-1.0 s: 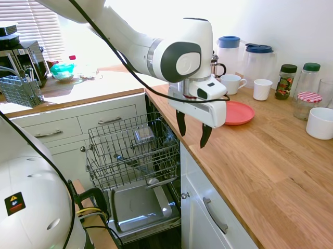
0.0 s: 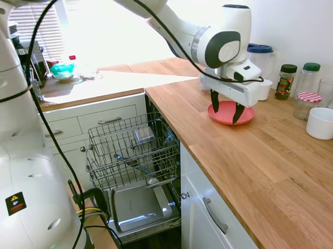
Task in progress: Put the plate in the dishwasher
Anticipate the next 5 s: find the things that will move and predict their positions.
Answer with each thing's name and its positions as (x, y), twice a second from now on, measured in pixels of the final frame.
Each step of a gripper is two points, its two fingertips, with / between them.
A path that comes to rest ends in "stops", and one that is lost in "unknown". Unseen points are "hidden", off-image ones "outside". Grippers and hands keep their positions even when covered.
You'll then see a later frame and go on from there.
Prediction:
red plate: (231, 113) (231, 113) (231, 113) (230, 112) (225, 110) (218, 109) (201, 102) (180, 91) (158, 80) (136, 102) (125, 126)
robot gripper: (216, 113)/(233, 124) (227, 113)/(242, 125) (227, 114)/(240, 127) (228, 116)/(238, 127) (229, 117)/(234, 124) (228, 116)/(231, 120) (212, 103)/(214, 106) (189, 84)/(191, 86) (166, 64)/(168, 66) (138, 84)/(140, 85) (125, 109)/(128, 109)

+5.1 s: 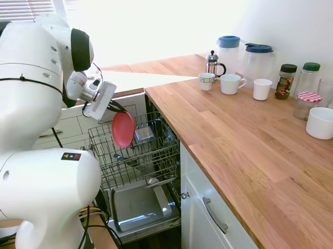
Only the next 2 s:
red plate: (123, 129) (121, 136) (119, 142) (118, 143) (113, 146)
robot gripper: (124, 112)/(127, 112) (122, 119)/(125, 118) (114, 127)/(116, 126) (111, 129)/(113, 128) (107, 121)/(113, 117)

